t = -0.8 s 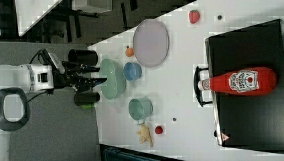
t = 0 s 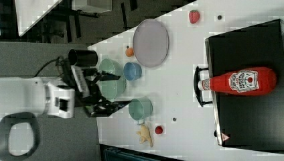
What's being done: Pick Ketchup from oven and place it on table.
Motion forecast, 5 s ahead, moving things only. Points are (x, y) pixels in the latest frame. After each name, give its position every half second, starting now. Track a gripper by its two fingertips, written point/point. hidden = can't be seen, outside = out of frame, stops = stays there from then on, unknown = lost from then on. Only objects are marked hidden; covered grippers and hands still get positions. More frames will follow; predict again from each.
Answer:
red ketchup bottle: (241, 81) (241, 81) (241, 81) (241, 81) (239, 83) (211, 82) (159, 78) (115, 75) (135, 82) (155, 88) (165, 90)
black robot gripper: (120, 77)/(131, 101) (180, 73)/(188, 104) (235, 68)/(240, 106) (239, 68)/(240, 102) (242, 69)/(242, 99) (215, 69)/(217, 93) (160, 66)/(166, 84) (114, 65)/(124, 78) (135, 73)/(143, 84) (155, 81)/(163, 91) (150, 76)/(159, 88)

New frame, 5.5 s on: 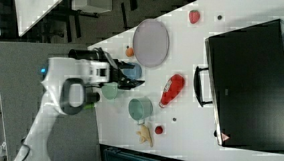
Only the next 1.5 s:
black robot gripper: (135, 66)/(145, 82) (110, 61)/(120, 78) (94, 58)/(105, 76) (102, 60)/(112, 79)

